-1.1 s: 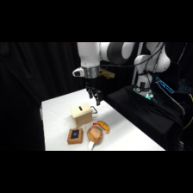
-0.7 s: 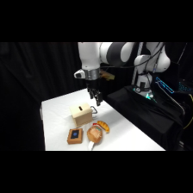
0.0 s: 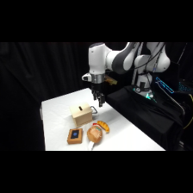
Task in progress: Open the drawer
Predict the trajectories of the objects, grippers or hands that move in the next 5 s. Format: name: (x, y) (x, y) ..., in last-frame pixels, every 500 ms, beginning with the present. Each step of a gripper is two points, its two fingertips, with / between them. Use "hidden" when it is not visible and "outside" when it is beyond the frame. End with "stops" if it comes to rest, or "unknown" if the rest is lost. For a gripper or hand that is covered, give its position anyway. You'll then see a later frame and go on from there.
wooden drawer with red front and black handle: (85, 113) (85, 113) (85, 113) (85, 113) (85, 113) (85, 113) (89, 112) (92, 111) (94, 110) stops
gripper: (95, 100)/(100, 106) (96, 101)/(101, 108) (94, 104)/(98, 111) (93, 107)/(97, 114) (94, 111)/(97, 118) (94, 114)/(97, 121) (96, 114)/(99, 121) (101, 112)/(105, 119) (103, 111)/(107, 118) (104, 109)/(109, 116) (105, 104)/(110, 111)

